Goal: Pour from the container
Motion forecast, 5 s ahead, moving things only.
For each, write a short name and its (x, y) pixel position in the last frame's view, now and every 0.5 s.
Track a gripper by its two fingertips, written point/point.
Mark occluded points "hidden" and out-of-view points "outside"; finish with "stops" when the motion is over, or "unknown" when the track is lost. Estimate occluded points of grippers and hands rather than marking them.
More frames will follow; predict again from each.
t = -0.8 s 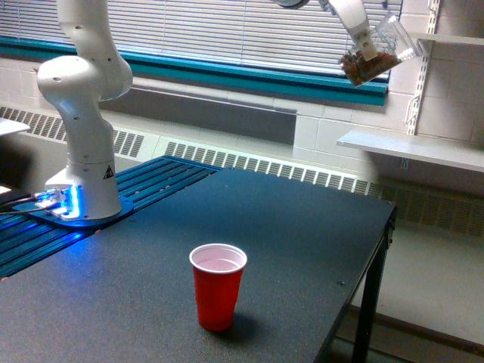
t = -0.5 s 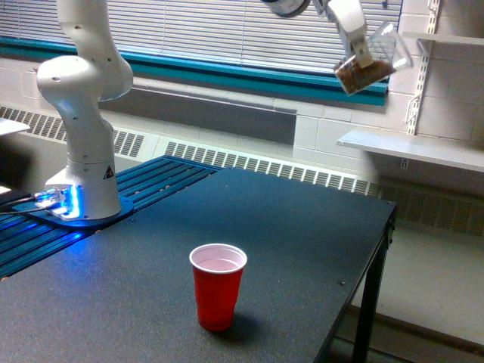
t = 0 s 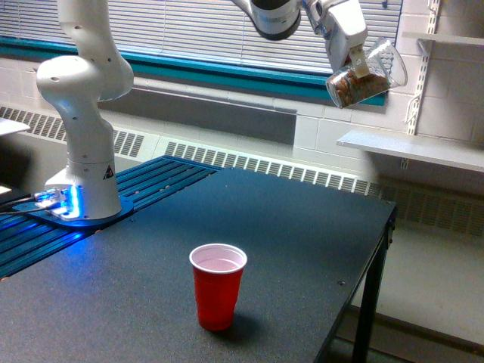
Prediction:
clear plastic container: (366, 73) (359, 84) (343, 103) (322, 119) (287, 132) (246, 145) (208, 158) (187, 174) (180, 186) (174, 199) (175, 209)
brown almonds: (355, 88) (350, 98) (334, 118) (312, 135) (277, 147) (235, 158) (196, 170) (174, 185) (169, 196) (164, 207) (167, 216)
gripper: (360, 85)/(360, 86) (353, 95)/(353, 97) (337, 117)/(337, 118) (318, 130)/(318, 132) (282, 143)/(283, 145) (242, 154)/(243, 156) (207, 166)/(209, 168) (179, 183)/(181, 185) (167, 199)/(170, 201) (165, 207)/(167, 208) (174, 212)/(175, 213)

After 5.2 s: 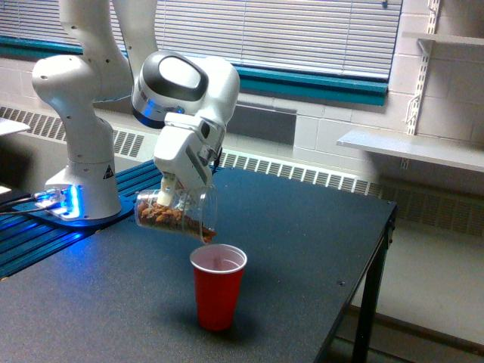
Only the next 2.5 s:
clear plastic container: (177, 212) (178, 214) (176, 212) (171, 210) (173, 205) (174, 201)
brown almonds: (171, 219) (175, 223) (175, 222) (173, 222) (180, 224) (197, 235)
gripper: (175, 214)/(176, 215) (175, 216)/(176, 218) (175, 213)/(176, 215) (168, 211)/(169, 213) (171, 206)/(171, 208) (170, 202)/(171, 203)

